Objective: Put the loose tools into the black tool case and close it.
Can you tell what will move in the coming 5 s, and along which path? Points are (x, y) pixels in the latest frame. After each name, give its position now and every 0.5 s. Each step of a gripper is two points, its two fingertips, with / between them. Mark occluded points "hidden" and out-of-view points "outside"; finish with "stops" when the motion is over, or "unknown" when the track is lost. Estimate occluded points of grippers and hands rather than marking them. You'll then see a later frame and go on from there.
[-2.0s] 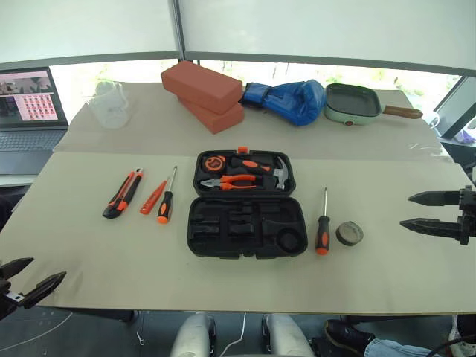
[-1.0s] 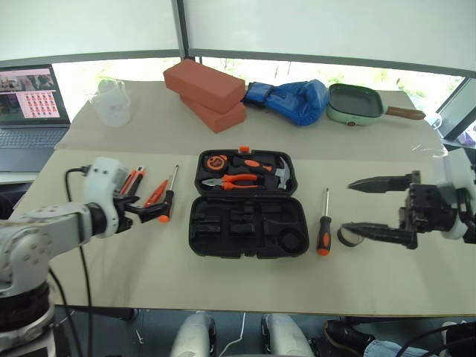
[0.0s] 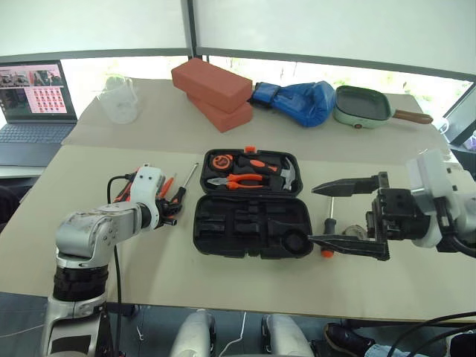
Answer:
small black and orange screwdriver: (181, 193) (202, 162) (236, 197) (239, 202) stops
large black and orange screwdriver: (326, 226) (326, 226) (326, 226) (326, 226) (326, 226) (326, 226) (326, 226) (326, 226) (326, 226) (326, 226) (311, 217)
left gripper: (170, 202)/(181, 208) (191, 169)/(197, 174) (222, 193)/(222, 201) (226, 196)/(224, 204) (229, 191)/(228, 199) (232, 194)/(231, 200) (235, 195)/(233, 202) (231, 193)/(227, 211) (227, 193)/(222, 228) (230, 187)/(227, 224) (215, 193)/(216, 227)
right gripper: (312, 190)/(307, 237) (311, 192)/(305, 236) (312, 196)/(303, 238) (315, 201)/(304, 241) (317, 200)/(304, 239) (318, 202)/(305, 240) (321, 206)/(306, 242) (350, 234)/(326, 256) (374, 262)/(341, 265) (338, 237)/(309, 234) (325, 222)/(308, 227)

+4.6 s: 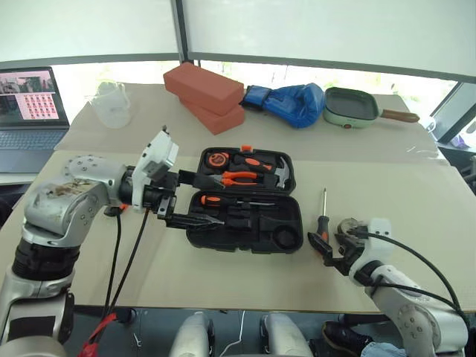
large black and orange screwdriver: (326, 226) (308, 215) (289, 204) (263, 203) (266, 211) (265, 212) stops
black tape roll: (350, 230) (349, 229) (348, 228) (358, 234) (358, 234) (358, 234) (358, 234) hidden hidden (358, 234) (358, 234)
left gripper: (226, 188)/(224, 223) (212, 194)/(214, 228) (199, 199)/(205, 234) (192, 206)/(202, 242) (190, 202)/(202, 236) (194, 199)/(206, 233) (197, 198)/(207, 232) (199, 199)/(209, 233) (191, 203)/(202, 234) (139, 208)/(162, 230) (104, 207)/(133, 222)
right gripper: (335, 235)/(308, 233) (323, 219)/(308, 225) (310, 203)/(309, 217) (285, 196)/(283, 210) (284, 204)/(283, 218) (275, 195)/(270, 215) (262, 199)/(258, 211) (254, 207)/(252, 211) (254, 205)/(253, 213) (273, 195)/(274, 220) (276, 192)/(277, 235)

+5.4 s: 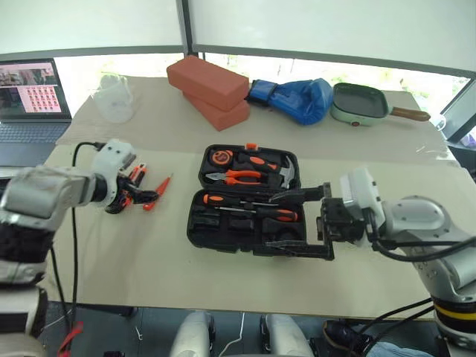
orange voltage tester pen: (157, 196) (157, 196) (158, 192) (207, 205) (221, 212) (229, 215) (228, 215) stops
left gripper: (137, 187)/(159, 196) (152, 181)/(172, 192) (158, 184)/(167, 189) (210, 197)/(207, 208) (224, 206)/(222, 215) (232, 210)/(229, 218) (235, 206)/(226, 223) (231, 189)/(229, 204) (231, 207)/(225, 214) (212, 205)/(209, 211) (133, 190)/(146, 202)
right gripper: (269, 199)/(266, 244) (269, 206)/(262, 251) (277, 199)/(268, 244) (303, 219)/(291, 258) (303, 221)/(288, 260) (303, 216)/(286, 252) (303, 216)/(286, 251) (304, 216)/(287, 251) (304, 216)/(287, 250) (298, 210)/(283, 246) (276, 201)/(267, 237)

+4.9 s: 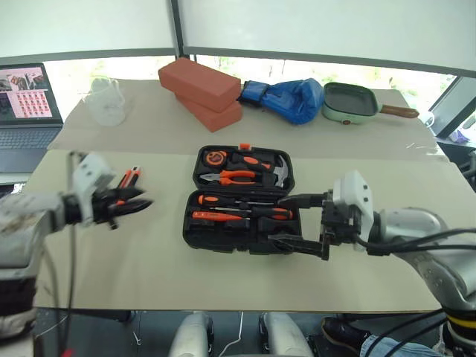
orange and black utility knife: (127, 191) (127, 191) (127, 191) (165, 206) (202, 221) (233, 233) (235, 237) stops
left gripper: (145, 190)/(153, 202) (87, 190)/(115, 206) (112, 193)/(135, 202) (148, 206)/(163, 217) (185, 219)/(190, 231) (216, 230)/(213, 242) (224, 224)/(216, 249) (227, 216)/(225, 231) (226, 227)/(223, 234) (225, 228)/(222, 235) (229, 224)/(226, 231)
right gripper: (277, 202)/(268, 237) (269, 197)/(263, 237) (267, 205)/(260, 245) (277, 210)/(267, 249) (286, 215)/(274, 253) (294, 219)/(281, 256) (293, 213)/(280, 250) (292, 213)/(278, 250) (292, 215)/(278, 251) stops

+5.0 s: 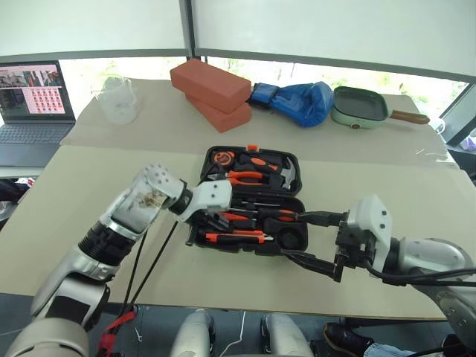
black tape roll: hidden hidden hidden hidden (358, 234) (355, 231) (333, 217) (301, 230) (290, 235) (291, 236) (292, 238)
left gripper: (229, 224)/(226, 231) (230, 231)/(227, 238) (231, 232)/(228, 239) (224, 212)/(223, 232) (217, 192)/(218, 224) (214, 183)/(218, 221) (215, 186)/(219, 225) (214, 191)/(218, 229) (216, 191)/(219, 229) (216, 187)/(220, 225) (216, 185)/(220, 223)
right gripper: (295, 216)/(281, 251) (296, 219)/(282, 253) (298, 221)/(283, 254) (324, 220)/(308, 249) (350, 220)/(334, 244) (351, 225)/(341, 236) (325, 217)/(320, 223) (295, 232)/(289, 240) (284, 238)/(278, 247) (285, 239)/(279, 247) (287, 233)/(283, 253)

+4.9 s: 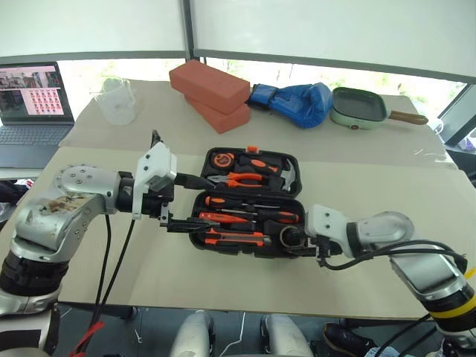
small black and orange screwdriver: (239, 202) (239, 205) (239, 205) (239, 205) (239, 205) (239, 207) (237, 222) (236, 233) (235, 235) (235, 236) (233, 239)
large black and orange screwdriver: (262, 213) (263, 218) (263, 218) (263, 218) (263, 218) (264, 220) (264, 234) (264, 245) (263, 246) (263, 247) (261, 253)
orange voltage tester pen: (225, 216) (225, 220) (225, 220) (225, 220) (225, 220) (225, 222) (223, 239) (222, 252) (222, 255) (222, 257) (218, 259)
orange and black utility knife: (234, 237) (234, 240) (234, 240) (234, 240) (234, 240) (234, 242) (234, 261) (234, 275) (235, 279) (235, 280) (229, 284)
black tape roll: (292, 237) (290, 242) (290, 246) (290, 247) (290, 247) (292, 248) (295, 264) (297, 274) (298, 275) (298, 277) (293, 286)
black tool case: (250, 203) (251, 206) (251, 206) (251, 206) (251, 206) (251, 207) (250, 222) (249, 233) (249, 234) (249, 235) (246, 238)
left gripper: (216, 185)/(220, 224) (213, 184)/(218, 221) (215, 182)/(219, 219) (216, 183)/(219, 219) (170, 193)/(175, 201) (186, 210)/(187, 216) (189, 234)/(188, 240) (166, 226)/(174, 236) (179, 197)/(185, 206) (200, 190)/(199, 196) (201, 191)/(200, 196)
right gripper: (287, 234)/(283, 250) (285, 228)/(283, 266) (291, 252)/(286, 261) (291, 231)/(289, 244) (338, 205)/(332, 213) (317, 217)/(315, 224) (311, 240)/(311, 246) (325, 230)/(319, 243) (313, 199)/(309, 208) (297, 187)/(298, 190) (293, 185)/(294, 190)

